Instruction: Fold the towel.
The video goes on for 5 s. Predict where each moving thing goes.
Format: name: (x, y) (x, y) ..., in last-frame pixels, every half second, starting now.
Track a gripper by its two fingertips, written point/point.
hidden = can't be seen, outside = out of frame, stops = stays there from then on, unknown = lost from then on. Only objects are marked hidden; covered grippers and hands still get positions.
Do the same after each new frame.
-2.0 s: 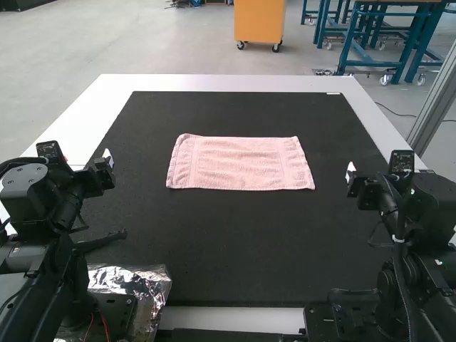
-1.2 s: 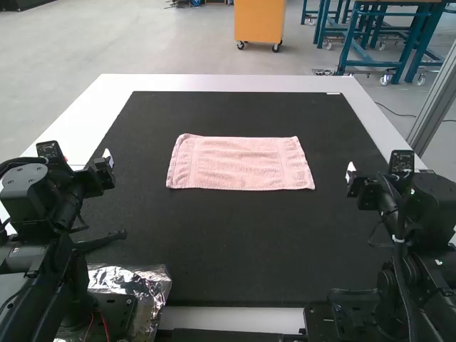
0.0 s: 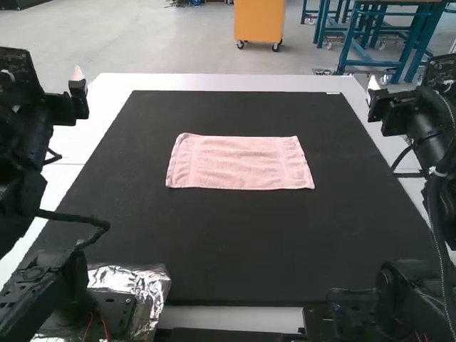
left gripper: (78, 66)/(17, 68) (134, 107)/(99, 101) (160, 126)/(134, 116) (178, 139)/(159, 128) (183, 144)/(167, 132) (183, 149)/(177, 143) (179, 143)/(174, 138) (176, 136)/(170, 133) (185, 142)/(178, 137) (182, 147)/(178, 143) (177, 146)/(174, 143)
right gripper: (373, 76)/(430, 78) (341, 110)/(377, 103) (316, 133)/(344, 120) (297, 147)/(318, 131) (290, 144)/(307, 132) (288, 143)/(299, 135) (291, 143)/(299, 137) (294, 143)/(299, 140) stops

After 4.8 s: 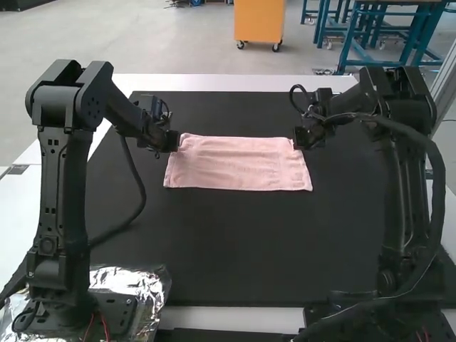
pink towel: (239, 162) (236, 165) (233, 167) (232, 172) (232, 173) (232, 173) (232, 173) (236, 169) (239, 165) (230, 165) (224, 167)
left gripper: (179, 145)/(176, 142) (172, 148)/(169, 145) (165, 151)/(163, 148) (160, 171)/(158, 167) (164, 160)/(153, 150) (167, 150)/(149, 132) (171, 139)/(144, 114) (173, 138)/(146, 111) (175, 137)/(147, 109) (175, 137)/(146, 110) (174, 139)/(144, 111)
right gripper: (294, 145)/(296, 143) (296, 147)/(299, 144) (298, 148)/(301, 145) (301, 166)/(304, 163) (297, 167)/(301, 163) (293, 168)/(298, 163) (289, 170)/(295, 163) (273, 162)/(277, 156) (257, 154)/(259, 150) (229, 153)/(231, 149) (207, 151)/(209, 147)

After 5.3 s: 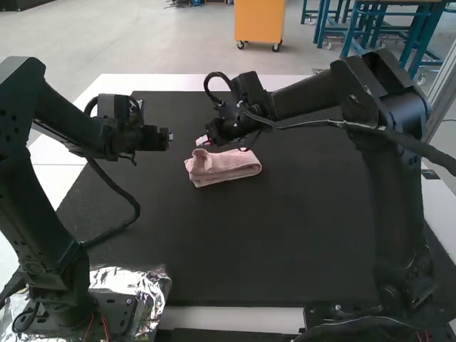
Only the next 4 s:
left gripper: (172, 138)/(143, 110) (172, 135)/(142, 108) (172, 136)/(142, 108) (170, 115)/(138, 83) (148, 76)/(103, 46) (77, 46)/(51, 30) (6, 16)/(0, 14) (99, 81)/(43, 68) (114, 122)/(71, 122)
right gripper: (196, 143)/(199, 139) (214, 150)/(217, 146) (217, 167)/(219, 163) (217, 149)/(219, 146) (251, 27)/(253, 24) (336, 35)/(354, 31) (422, 43)/(455, 39) (368, 103)/(414, 106) (362, 130)/(407, 135)

